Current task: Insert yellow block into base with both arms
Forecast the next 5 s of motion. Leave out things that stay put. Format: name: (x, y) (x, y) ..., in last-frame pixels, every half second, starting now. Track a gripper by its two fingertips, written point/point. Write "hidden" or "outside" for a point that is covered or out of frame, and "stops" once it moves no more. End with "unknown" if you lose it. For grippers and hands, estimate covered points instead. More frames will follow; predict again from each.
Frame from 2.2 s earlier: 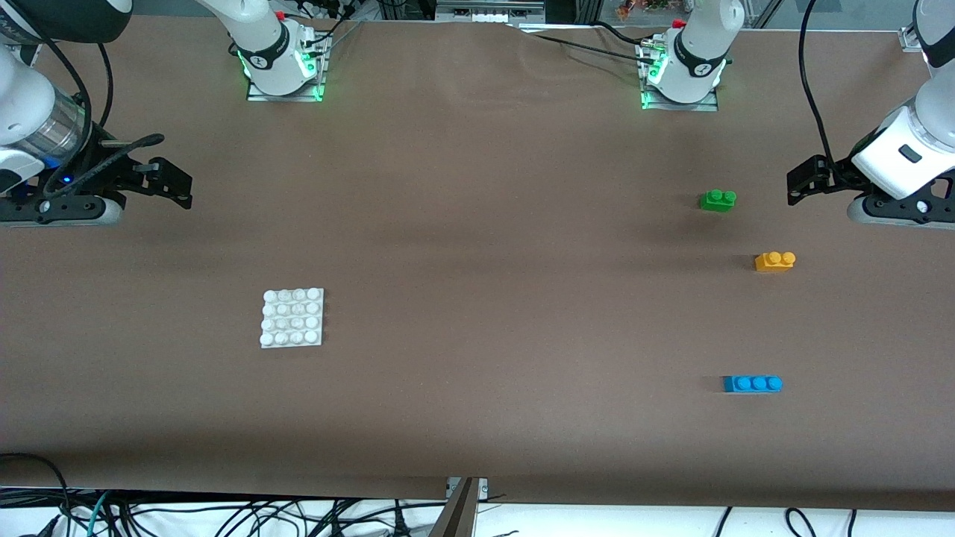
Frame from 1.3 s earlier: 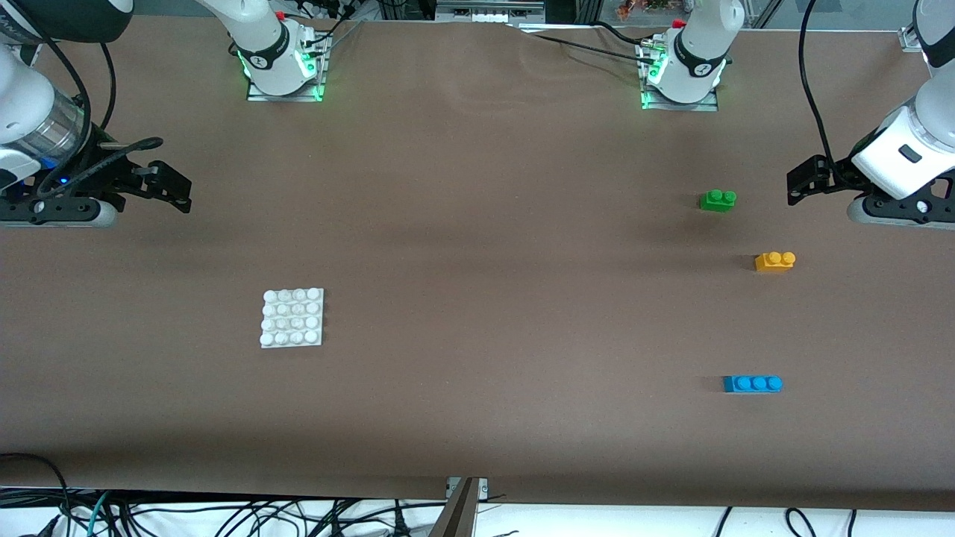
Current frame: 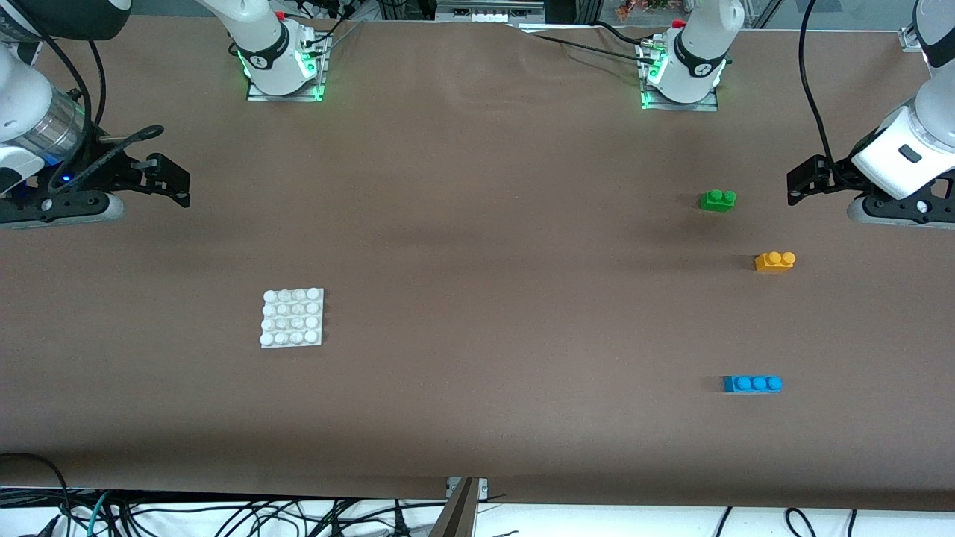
robot's right gripper: (123, 207)/(184, 202) (127, 199)/(188, 194) (128, 198)/(188, 193) (136, 207)/(195, 202) (176, 264)/(226, 260) (205, 299)/(246, 298) (226, 308)/(264, 309) (236, 317)/(274, 317) (248, 321)/(284, 322) (251, 320)/(287, 321) (260, 321)/(291, 321)

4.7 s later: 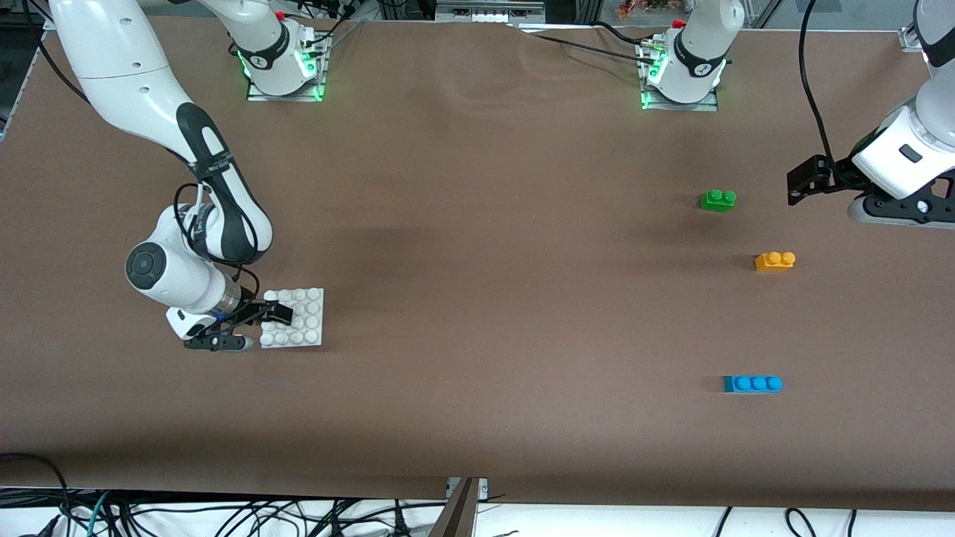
white studded base: (293, 318) (308, 318) (324, 318) (355, 316) (378, 313) (407, 304) (441, 294) (480, 285) (506, 277) (515, 272) (523, 266)
robot's right gripper: (252, 321)/(287, 321) (264, 322)/(294, 321) (287, 320)/(317, 321) (324, 314)/(354, 318) (348, 311)/(376, 316) (376, 298)/(403, 307) (413, 285)/(439, 296) (453, 275)/(480, 284) (480, 266)/(506, 276) (497, 256)/(524, 265) (489, 258)/(522, 269)

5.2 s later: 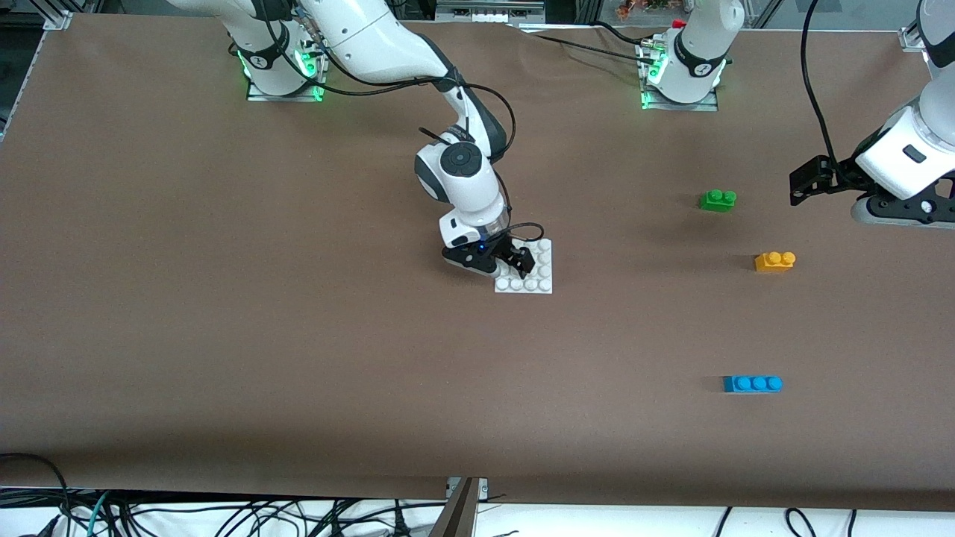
robot's left gripper: (794, 199)/(855, 204) (806, 204)/(866, 206) (838, 227)/(893, 232) (799, 249)/(847, 253) (777, 257)/(821, 262) (759, 262)/(799, 267) (752, 263)/(791, 268) (754, 263)/(794, 269) (754, 262)/(794, 268) (756, 267)/(794, 264) (756, 268)/(783, 265)
robot's right gripper: (489, 264)/(522, 275) (455, 282)/(492, 297) (364, 289)/(410, 299) (260, 264)/(312, 267) (131, 187)/(186, 186) (117, 179)/(174, 175) (121, 179)/(180, 174) (115, 179)/(175, 174) (112, 185)/(173, 181) (109, 191)/(172, 187) (115, 194)/(176, 189)

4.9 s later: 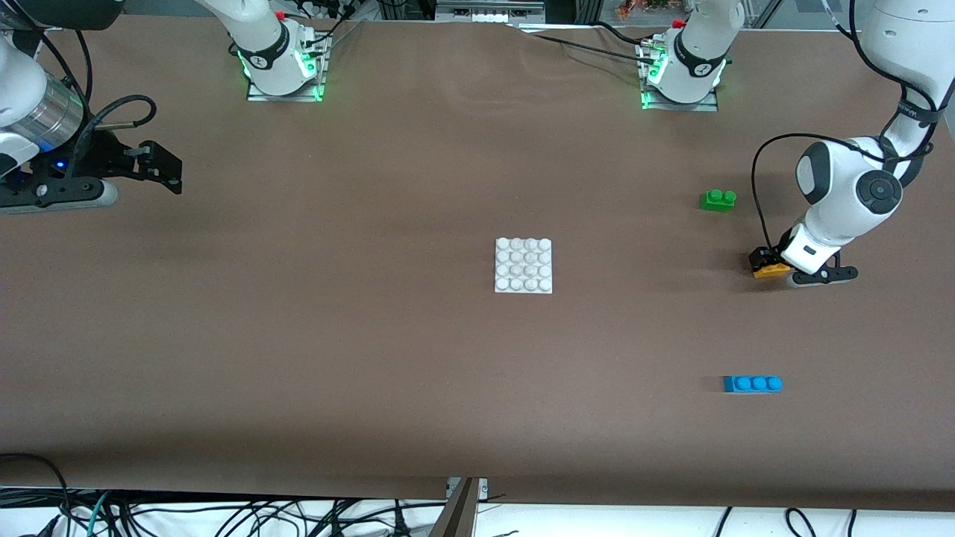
yellow block: (771, 267) (750, 264) (728, 260) (652, 255) hidden hidden hidden hidden hidden (525, 255) (525, 255)
robot's left gripper: (755, 267)/(785, 264) (759, 269)/(787, 267) (719, 255)/(751, 257) (606, 249)/(637, 248) (522, 259)/(551, 258) (508, 254)/(536, 255) (509, 252)/(537, 253) (510, 252)/(537, 253) (510, 251)/(539, 252) (507, 248)/(546, 249) (529, 240)/(574, 237)

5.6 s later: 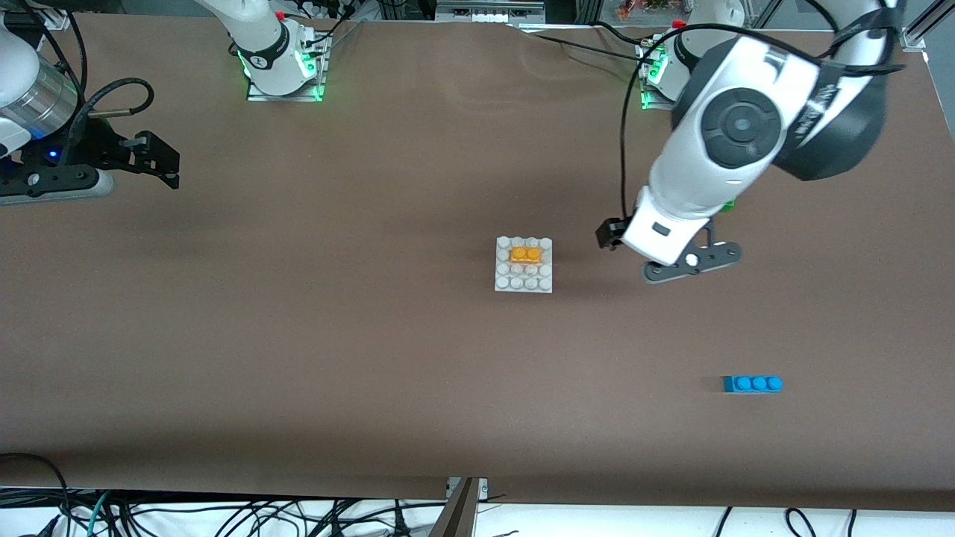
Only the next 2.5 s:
robot's left gripper: (613, 243)/(665, 231) (715, 252)/(773, 252) (786, 240)/(846, 243) (790, 218)/(851, 222) (783, 201)/(843, 205) (779, 202)/(840, 206)

